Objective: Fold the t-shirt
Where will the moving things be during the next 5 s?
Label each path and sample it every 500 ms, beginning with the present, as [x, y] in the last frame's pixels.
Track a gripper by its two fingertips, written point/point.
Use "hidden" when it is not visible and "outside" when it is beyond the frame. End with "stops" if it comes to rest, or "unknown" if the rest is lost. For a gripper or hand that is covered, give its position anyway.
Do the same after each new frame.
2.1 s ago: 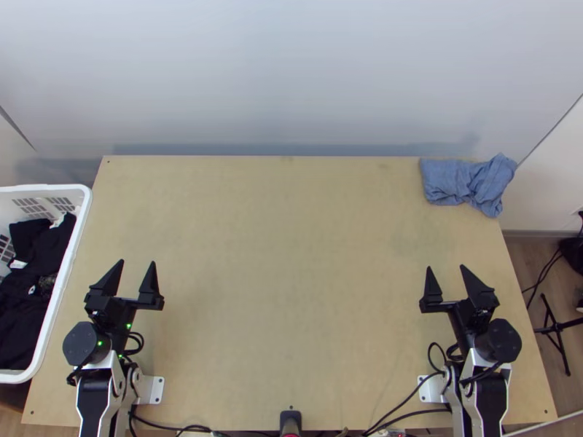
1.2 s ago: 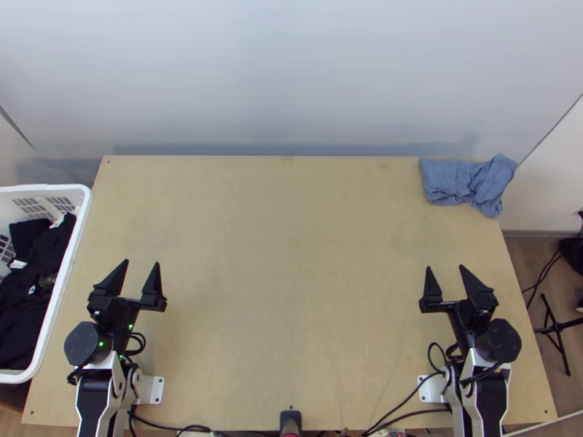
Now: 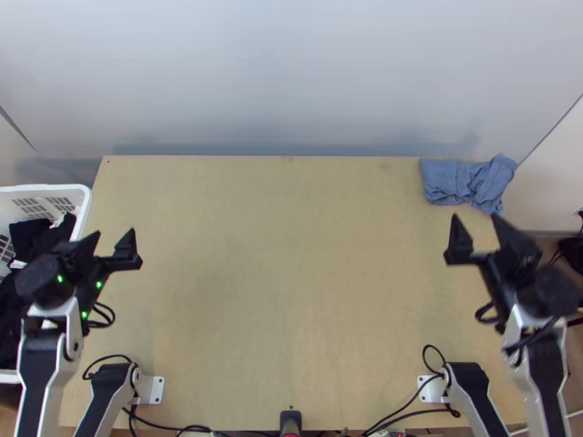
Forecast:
black t-shirt: [29, 293] [29, 293] [29, 293] [29, 293] [29, 293] [29, 293] [29, 293] [27, 289] [25, 284] [29, 258] [36, 219]
robot's left gripper: [100, 232]/[136, 230] [93, 186]/[131, 184] [82, 163]/[120, 157] [18, 189]/[56, 176] outside/[7, 214] outside/[24, 252] [16, 285]/[41, 267] [21, 281]/[44, 265] [23, 259]/[23, 258] outside outside
robot's right gripper: [450, 214]/[491, 213] [433, 153]/[474, 151] [409, 137]/[447, 136] [368, 144]/[403, 142] [341, 147]/[374, 141] [322, 152]/[356, 142] [319, 160]/[353, 149] [321, 167]/[355, 155] [322, 170]/[356, 159] [323, 171]/[357, 159] [332, 170]/[367, 158]

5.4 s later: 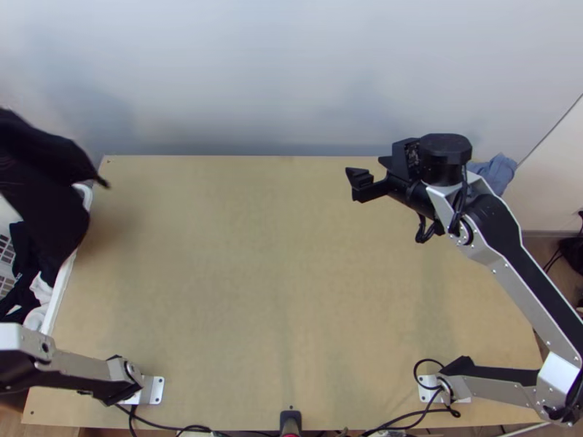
black t-shirt: [41, 187] [96, 183] [173, 217] [202, 259] [210, 262] [230, 260] [246, 257] [243, 251] [241, 245] stops
robot's left gripper: outside [76, 118]/[77, 118] [163, 148]/[163, 149] [222, 258]/[223, 259] [277, 248]/[277, 249] [330, 238]/[330, 238] [363, 230]/[364, 230] [332, 176]/[332, 176] [269, 165]/[290, 177] [220, 157]/[251, 166] [190, 179]/[225, 187]
robot's right gripper: [343, 169]/[378, 158] [360, 163]/[397, 155] [377, 165]/[414, 159] [387, 170]/[424, 165] [395, 175]/[433, 171] [404, 184]/[441, 182] [417, 183]/[455, 182] [410, 189]/[446, 188] [400, 207]/[434, 206] [371, 244]/[402, 241] [339, 256]/[367, 249]

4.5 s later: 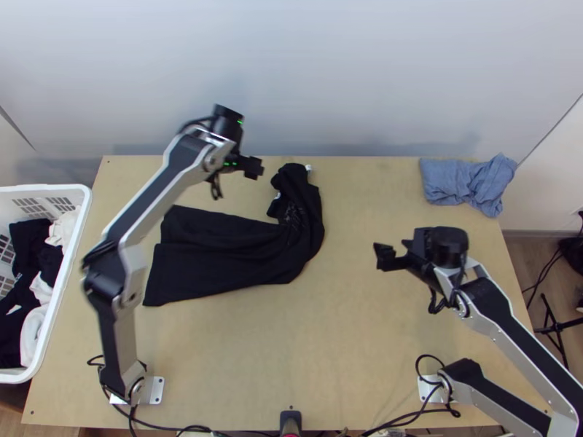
black t-shirt: [240, 244] [240, 244] [240, 244] [240, 244] [240, 244] [241, 244] [242, 242] [246, 234] [254, 227] stops
robot's left gripper: [220, 157]/[251, 166] [190, 179]/[225, 187] [168, 218]/[203, 226] [146, 229]/[182, 237] [141, 232]/[177, 240] [140, 230]/[176, 237] [141, 228]/[177, 236] [150, 232]/[184, 241] [161, 247]/[193, 258] [155, 276]/[184, 296] [153, 293]/[173, 320]
robot's right gripper: [371, 244]/[402, 241] [339, 256]/[367, 249] [315, 254]/[341, 244] [308, 241]/[333, 232] [314, 233]/[340, 224] [305, 239]/[320, 233] [316, 226]/[317, 226] [325, 158]/[325, 158] [352, 138]/[352, 138] [363, 153]/[363, 153] [357, 163]/[358, 163]

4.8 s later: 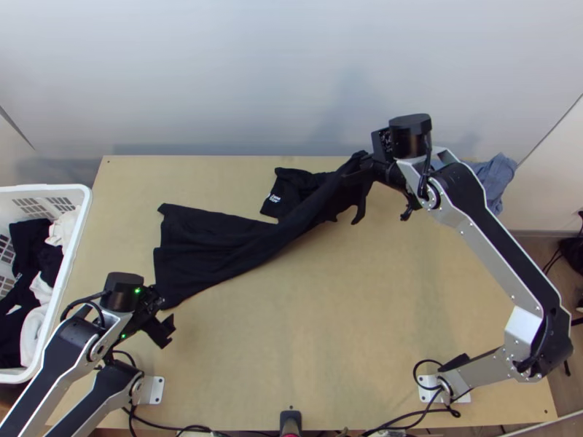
black t-shirt: [257, 226] [257, 228] [258, 229] [260, 228] [271, 212] [290, 188] [300, 172] [307, 175] [306, 245] [302, 271] [265, 268]
robot's left gripper: [149, 291]/[171, 317] [162, 295]/[177, 323] [170, 292]/[179, 313] [171, 292]/[171, 292] [160, 233]/[160, 233] [105, 174]/[105, 174] [33, 131]/[33, 131] outside outside outside [30, 183]/[30, 183]
robot's right gripper: [360, 159]/[360, 159] [357, 169]/[358, 169] [367, 172]/[368, 172] [369, 171]/[369, 171] [385, 157]/[386, 157] [441, 113]/[441, 113] [515, 64]/[516, 64] outside outside outside [483, 181]/[483, 181]

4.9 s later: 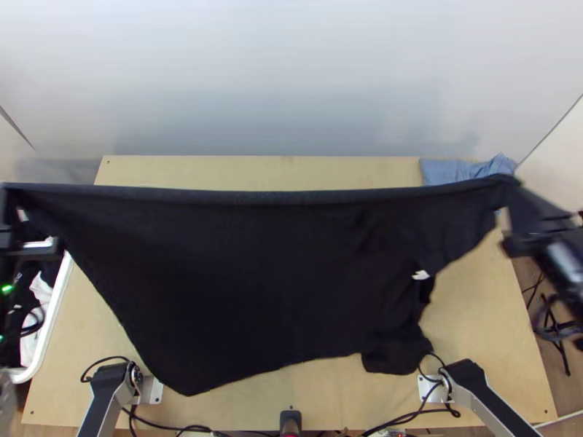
black t-shirt: [264, 268] [267, 267] [270, 266] [273, 261] [277, 250] [279, 243] [280, 244] [280, 246] [280, 253] [281, 262] [282, 265]
robot's left gripper: [11, 181]/[11, 181] [88, 183]/[88, 183] [122, 169]/[122, 169] [139, 153]/[139, 153] [153, 145]/[153, 145] [160, 144]/[160, 144] [170, 152]/[170, 152] [161, 153]/[161, 153] [154, 173]/[154, 173] [151, 191]/[151, 191] [153, 214]/[153, 214]
robot's right gripper: [502, 177]/[502, 177] [429, 185]/[429, 185] [406, 171]/[407, 171] [391, 150]/[392, 150] [387, 146]/[388, 146] [383, 143]/[384, 143] [382, 148]/[382, 148] [390, 151]/[390, 151] [400, 169]/[400, 169] [404, 196]/[404, 196] [401, 217]/[401, 217]

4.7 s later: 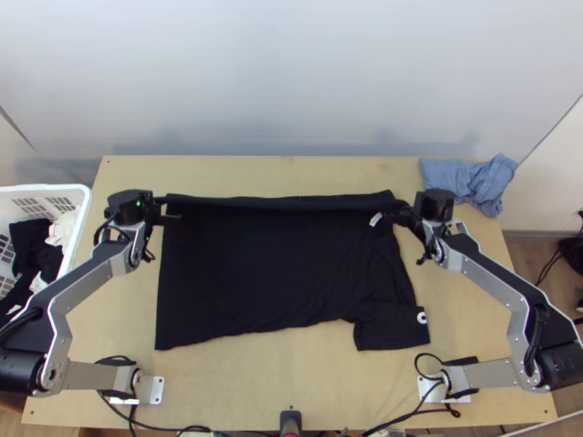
robot's left gripper: [151, 200]/[151, 200] [153, 225]/[161, 227] [144, 248]/[175, 253] [138, 279]/[169, 286] [138, 299]/[166, 312] [137, 302]/[163, 319] [137, 300]/[162, 317] [135, 298]/[162, 314] [133, 297]/[160, 312] [130, 314]/[157, 329] [141, 323]/[166, 334]
robot's right gripper: [404, 207]/[404, 207] [390, 225]/[404, 225] [379, 246]/[409, 242] [379, 297]/[406, 285] [384, 318]/[406, 303] [405, 315]/[424, 301] [412, 327]/[429, 312] [409, 332]/[425, 319] [416, 318]/[416, 318] [416, 317]/[416, 317] [414, 313]/[414, 313]

